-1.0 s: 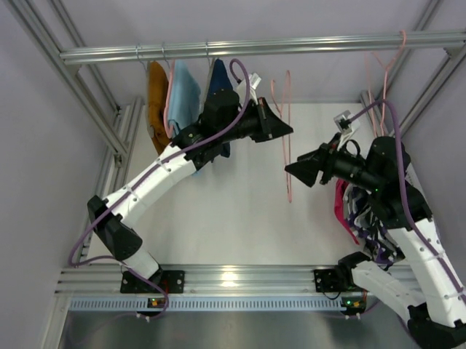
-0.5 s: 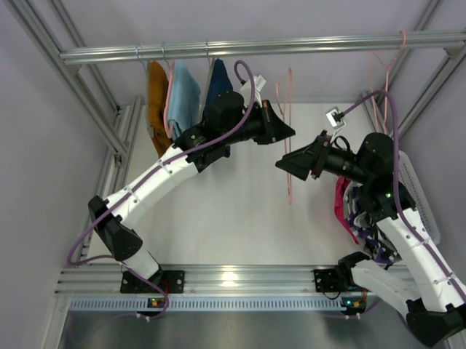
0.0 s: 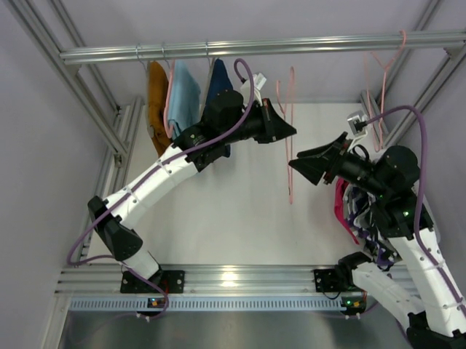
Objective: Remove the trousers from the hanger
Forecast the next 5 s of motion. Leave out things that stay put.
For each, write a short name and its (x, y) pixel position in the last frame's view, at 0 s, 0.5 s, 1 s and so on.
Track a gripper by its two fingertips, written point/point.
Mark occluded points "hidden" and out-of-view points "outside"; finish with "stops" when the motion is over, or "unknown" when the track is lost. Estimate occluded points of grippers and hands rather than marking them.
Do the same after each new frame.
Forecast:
pink wire hanger: (288, 132) (293, 126) (293, 129) (293, 128) (318, 106) (317, 96) (318, 91) (319, 89) (323, 92) (321, 92) (329, 93)
robot's left gripper: (295, 131)/(295, 131) (299, 127)/(299, 127) (293, 126)/(307, 125) (268, 119)/(288, 127) (252, 97)/(273, 110) (242, 89)/(265, 100) (235, 89)/(258, 99) (228, 87)/(251, 94) (211, 95)/(237, 102) (134, 100)/(170, 107) (86, 149)/(124, 149)
robot's right gripper: (289, 160)/(297, 153) (280, 162)/(283, 160) (286, 163)/(286, 163) (295, 160)/(296, 159) (316, 138)/(317, 138) (314, 126)/(314, 126) (324, 120)/(325, 120) (316, 115)/(316, 115) (307, 126)/(332, 125) (327, 129)/(359, 121) (348, 149)/(384, 142)

